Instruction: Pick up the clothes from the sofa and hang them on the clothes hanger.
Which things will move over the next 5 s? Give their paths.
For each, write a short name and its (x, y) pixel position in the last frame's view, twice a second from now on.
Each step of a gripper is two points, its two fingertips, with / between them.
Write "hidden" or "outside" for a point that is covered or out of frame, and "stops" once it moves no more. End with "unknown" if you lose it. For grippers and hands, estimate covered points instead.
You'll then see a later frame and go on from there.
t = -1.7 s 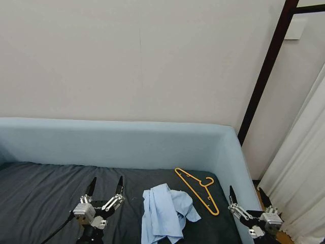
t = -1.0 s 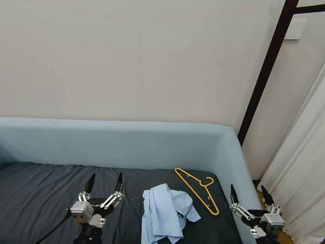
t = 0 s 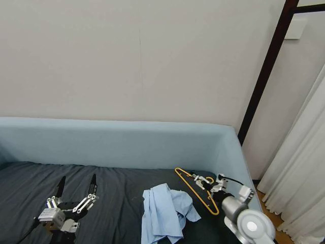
light blue shirt: (166, 213) (166, 213) (166, 213) (165, 213) (165, 213) (165, 207) (165, 194) (174, 179) (197, 137) (190, 159) (183, 176)
robot's left gripper: (66, 179)/(94, 176) (56, 183)/(85, 180) (54, 185)/(83, 182) (54, 186)/(83, 183) (52, 185)/(81, 181) (52, 184)/(80, 179) (54, 185)/(81, 179) (53, 183)/(80, 178) (52, 181)/(79, 176) (50, 181)/(77, 175) (41, 184)/(70, 177)
robot's right gripper: (205, 181)/(193, 172) (189, 195)/(176, 189) (181, 193)/(169, 187) (181, 196)/(173, 194) (178, 196)/(177, 196) (181, 179)/(180, 179) (181, 146)/(181, 146) (193, 112)/(193, 112) (214, 45)/(214, 45) (194, 69)/(194, 69) (163, 157)/(162, 157)

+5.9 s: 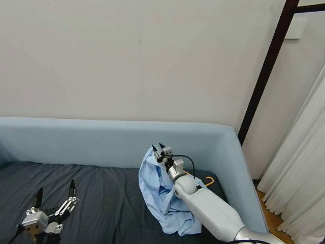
light blue shirt: (172, 196) (174, 199) (175, 200) (175, 200) (175, 200) (175, 200) (175, 200) (173, 198) (171, 193) (168, 189) (165, 189)
robot's left gripper: (44, 190)/(72, 182) (43, 189)/(72, 181) (44, 189)/(73, 181) (40, 190)/(69, 182) (41, 190)/(70, 182) (39, 190)/(69, 182) (40, 190)/(69, 182) (43, 190)/(72, 182) (54, 190)/(81, 183) (72, 188)/(96, 183) (102, 173)/(119, 178)
robot's right gripper: (159, 147)/(153, 149) (175, 139)/(161, 140) (176, 179)/(160, 184) (174, 194)/(158, 201) (173, 199)/(157, 205) (169, 200)/(159, 204) (168, 203)/(166, 204) (175, 184)/(174, 184) (177, 142)/(177, 142) (170, 136)/(170, 137) (162, 136)/(162, 137)

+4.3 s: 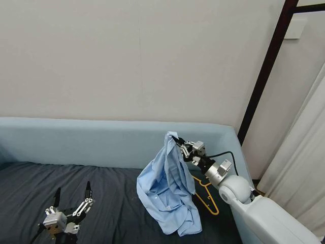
light blue shirt: (170, 190) (166, 189) (164, 189) (165, 190) (166, 191) (166, 191) (166, 189) (160, 179) (144, 157) (140, 137) (146, 140)
robot's left gripper: (61, 190)/(87, 184) (92, 176)/(111, 179) (105, 171)/(120, 174) (124, 169)/(138, 171) (139, 172)/(153, 174) (142, 173)/(150, 174) (145, 175)/(145, 175) (125, 147)/(125, 147) (98, 92)/(98, 92) (85, 58)/(85, 58) (105, 97)/(105, 97)
robot's right gripper: (175, 137)/(175, 137) (164, 137)/(164, 137) (159, 135)/(159, 135) (164, 142)/(164, 142) (164, 143)/(164, 143) (165, 141)/(165, 142) (168, 139)/(168, 139) (179, 133)/(179, 133) (189, 118)/(189, 119) (189, 82)/(189, 82) (196, 130)/(196, 130)

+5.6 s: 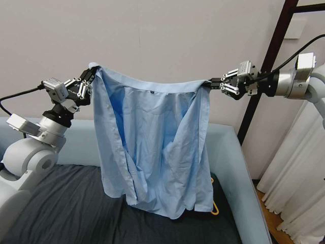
light blue shirt: (153, 144) (151, 164) (150, 184) (149, 200) stops
yellow clothes hanger: (199, 190) (199, 190) (199, 190) (199, 190) (199, 190) (199, 190) (199, 190) (200, 189) (202, 181) (201, 168) (192, 170)
robot's left gripper: (94, 67)/(94, 67) (121, 142)/(121, 142) (125, 162)/(125, 162) (119, 160)/(119, 160) (117, 161)/(117, 161) (117, 161)/(117, 161) (117, 159)/(117, 159) (118, 159)/(118, 159) (118, 160)/(118, 160) (119, 159)/(119, 159) (119, 155)/(119, 155)
robot's right gripper: (204, 84)/(204, 84) (192, 160)/(192, 160) (185, 176)/(185, 176) (197, 184)/(188, 187) (208, 178)/(194, 182) (215, 187)/(201, 191) (216, 190)/(203, 191) (212, 193)/(207, 194) (212, 189)/(211, 189) (218, 163)/(217, 163) (216, 163)/(215, 164)

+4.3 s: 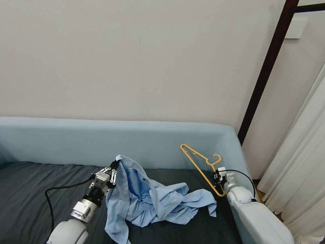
light blue shirt: (148, 200) (148, 198) (148, 197) (148, 198) (148, 199) (148, 200) (148, 201) (145, 198) (141, 194) (142, 187) (145, 181)
yellow clothes hanger: (205, 168) (196, 169) (186, 170) (179, 171) (171, 172) (164, 173) (159, 174) (155, 172) (152, 170) (154, 159) (162, 149)
robot's left gripper: (118, 159)/(118, 159) (119, 158)/(120, 158) (119, 151)/(119, 151) (119, 150)/(119, 150) (123, 154)/(123, 154) (131, 164)/(131, 164) (133, 166)/(133, 166) (144, 174)/(144, 174) (149, 178)/(149, 178) (150, 180)/(150, 180) (142, 173)/(149, 178)
robot's right gripper: (215, 175)/(215, 175) (216, 158)/(215, 158) (211, 171)/(210, 172) (197, 184)/(197, 184) (193, 178)/(192, 179) (181, 172)/(180, 173) (178, 171)/(178, 172) (169, 172)/(169, 173) (171, 168)/(170, 169) (172, 163)/(171, 164) (182, 147)/(181, 148)

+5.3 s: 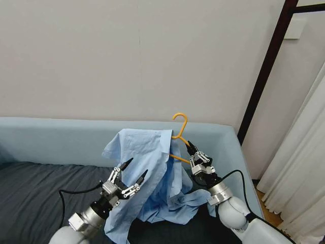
light blue shirt: (150, 179) (145, 185) (141, 190) (137, 195) (140, 195) (141, 194) (141, 194) stops
yellow clothes hanger: (171, 144) (163, 151) (155, 157) (147, 164) (148, 161) (148, 159) (144, 154) (141, 154) (139, 153) stops
robot's left gripper: (132, 162)/(146, 172) (122, 140)/(134, 159) (123, 147)/(128, 166) (129, 159)/(130, 172) (133, 164)/(133, 166) (134, 165)/(134, 167) (129, 163)/(129, 163) (126, 160)/(127, 161) stops
robot's right gripper: (189, 143)/(188, 144) (178, 154)/(177, 154) (169, 159)/(168, 160) (167, 159)/(167, 160) (166, 156)/(166, 157) (172, 153)/(169, 155) (171, 169)/(159, 181) (170, 185)/(155, 196) (171, 186)/(156, 191) (160, 189)/(150, 193) (155, 195)/(155, 195)

